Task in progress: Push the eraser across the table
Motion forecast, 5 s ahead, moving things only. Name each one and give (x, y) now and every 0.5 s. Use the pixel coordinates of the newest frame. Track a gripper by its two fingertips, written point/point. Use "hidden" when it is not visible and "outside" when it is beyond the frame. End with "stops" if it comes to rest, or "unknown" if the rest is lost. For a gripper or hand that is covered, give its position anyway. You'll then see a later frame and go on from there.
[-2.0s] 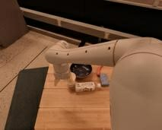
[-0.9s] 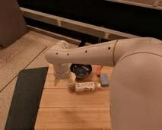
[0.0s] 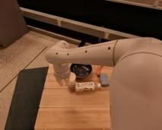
robot's right gripper: (61, 85)/(68, 84) (64, 84)/(65, 83) (63, 75)/(64, 75) (62, 74)/(63, 73) (66, 70)/(67, 70) (64, 67)/(65, 67) (64, 66)/(64, 65) (69, 72)/(70, 72) (69, 75)/(70, 74) (68, 73)/(69, 73) (68, 75)/(69, 74)

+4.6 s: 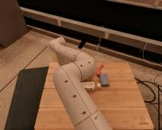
robot's right gripper: (68, 74)/(69, 73) (68, 74)/(69, 74) (69, 66)/(69, 66) (65, 60)/(66, 60) (65, 61)/(66, 60) (61, 70)/(61, 70) (61, 74)/(62, 73) (64, 77)/(64, 77) (63, 72)/(64, 71) (60, 70)/(61, 69) (67, 70)/(68, 69)

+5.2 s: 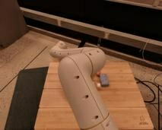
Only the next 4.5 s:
robot's right gripper: (68, 70)/(69, 69) (69, 71)/(70, 71) (66, 64)/(67, 64) (63, 61)/(63, 61) (60, 67)/(60, 66) (68, 77)/(69, 76) (71, 75)/(72, 75) (69, 71)/(70, 71) (66, 63)/(66, 63) (63, 58)/(64, 58)

